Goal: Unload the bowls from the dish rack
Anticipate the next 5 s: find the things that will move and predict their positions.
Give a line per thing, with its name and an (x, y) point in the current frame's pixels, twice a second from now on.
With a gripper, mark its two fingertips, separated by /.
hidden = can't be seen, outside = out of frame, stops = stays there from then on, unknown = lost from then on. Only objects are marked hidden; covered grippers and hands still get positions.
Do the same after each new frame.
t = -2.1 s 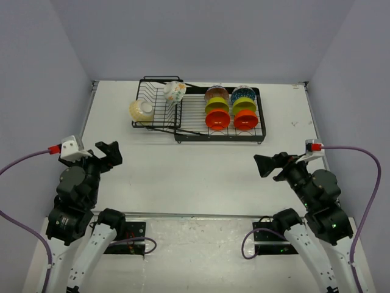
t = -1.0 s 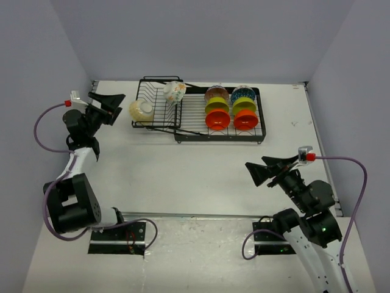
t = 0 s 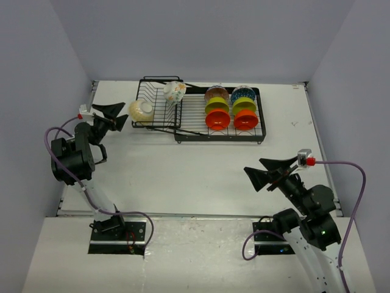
pale yellow patterned bowl: (141, 111) (141, 111) (141, 111) (141, 111) (141, 111) (141, 111) (141, 111) (144, 111) (150, 113) (154, 114) (154, 114)
robot's left gripper: (126, 115)/(124, 104) (130, 117)/(125, 105) (130, 115)/(126, 104) (129, 112)/(124, 101) (133, 110)/(127, 99) (134, 110)/(130, 100) (135, 109)/(132, 103) (135, 107)/(134, 105) (137, 106)/(136, 104) (137, 105)/(136, 102) (137, 85)/(142, 80)

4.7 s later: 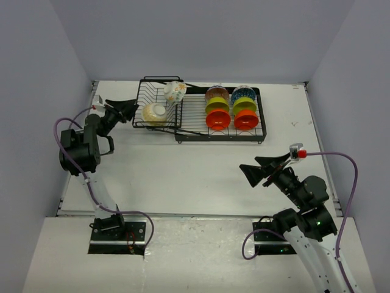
pale yellow patterned bowl: (154, 114) (154, 114) (154, 114) (154, 114) (154, 114) (155, 114) (156, 114) (159, 113) (160, 112) stops
robot's left gripper: (138, 104)/(136, 100) (133, 84)/(142, 77) (137, 111)/(150, 105) (140, 111)/(154, 107) (142, 111)/(156, 107) (144, 112)/(159, 107) (150, 117)/(164, 112) (154, 113)/(164, 108) (162, 110)/(166, 107) (167, 105)/(167, 105) (165, 107)/(165, 107)

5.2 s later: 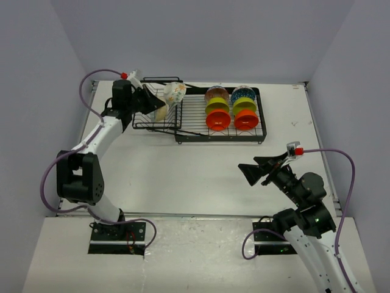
pale yellow patterned bowl: (160, 109) (127, 104) (114, 158) (111, 166) stops
robot's left gripper: (164, 103)/(164, 103) (132, 81)/(133, 81) (118, 149)/(118, 149) (117, 156)/(117, 156) (110, 150)/(126, 137) (101, 133)/(123, 124) (99, 149)/(122, 142) (95, 150)/(118, 142) (96, 149)/(119, 142) (93, 151)/(116, 143) (92, 151)/(115, 143)
robot's right gripper: (239, 164)/(253, 157) (239, 164)/(253, 157) (239, 164)/(253, 157) (239, 165)/(253, 158) (238, 165)/(252, 158) (219, 146)/(229, 145) (191, 91)/(202, 96) (183, 85)/(193, 90) (178, 88)/(187, 93) (178, 89)/(183, 94) (179, 89)/(182, 94)

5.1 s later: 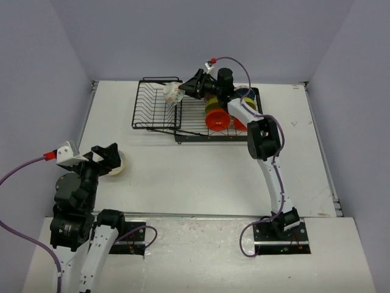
white floral bowl: (174, 93) (174, 93) (172, 93) (170, 94) (169, 94) (168, 94) (166, 92) (171, 109) (185, 156) (192, 151) (191, 149)
robot's left gripper: (92, 151)/(115, 143) (92, 151)/(115, 143) (92, 151)/(115, 143) (92, 151)/(115, 143) (92, 151)/(114, 143) (92, 151)/(114, 143) (92, 151)/(115, 143) (92, 128)/(116, 122) (144, 113)/(161, 114) (174, 135)/(191, 141) (180, 145)/(180, 145)
robot's right gripper: (179, 88)/(182, 93) (176, 89)/(179, 94) (175, 93)/(176, 96) (174, 93)/(174, 95) (173, 92)/(173, 92) (169, 93)/(169, 93) (169, 95)/(169, 95) (173, 94)/(173, 93) (186, 173)/(186, 172) (191, 166)/(191, 166) (186, 165)/(186, 165)

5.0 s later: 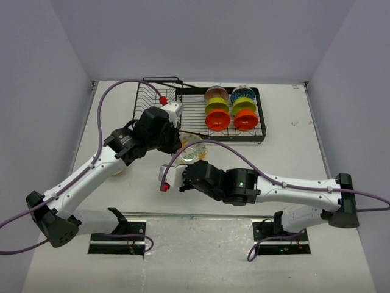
white floral bowl: (191, 150) (185, 147) (133, 145) (104, 149) (111, 155) (109, 155) (109, 153) (112, 157) stops
robot's left gripper: (180, 144)/(180, 145) (174, 143)/(175, 143) (121, 146)/(122, 146) (95, 157)/(95, 157) (102, 164)/(103, 163) (100, 163)/(101, 163) (100, 162)/(100, 161) (101, 165)/(102, 163) (98, 168)/(105, 156) (91, 154)/(105, 138) (115, 143)/(136, 138)
robot's right gripper: (186, 165)/(186, 164) (185, 172)/(188, 154) (203, 164)/(219, 143) (233, 158)/(256, 143) (232, 161)/(254, 146) (231, 162)/(253, 147) (227, 164)/(249, 148) (227, 165)/(249, 148) (227, 165)/(248, 148) (232, 152)/(255, 142) (215, 142)/(232, 127)

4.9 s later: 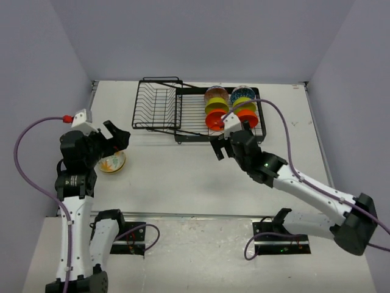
orange bowl: (218, 120) (218, 120) (218, 120) (218, 120) (218, 120) (219, 120) (217, 119) (209, 115) (179, 142) (173, 169) (167, 169)
robot's left gripper: (108, 140)/(128, 133) (110, 146)/(133, 142) (110, 146)/(133, 141) (110, 146)/(133, 141) (111, 145)/(134, 141) (110, 145)/(133, 141) (109, 146)/(132, 140) (107, 146)/(130, 140) (92, 149)/(116, 139) stops
robot's right gripper: (218, 144)/(238, 133) (219, 121)/(227, 105) (215, 117)/(217, 109) (218, 110)/(218, 108) (220, 110)/(221, 109) (223, 110)/(223, 109) (225, 109)/(225, 108) (225, 96)/(226, 95) (192, 130)/(192, 130) (186, 170)/(186, 169) (177, 165)/(178, 164)

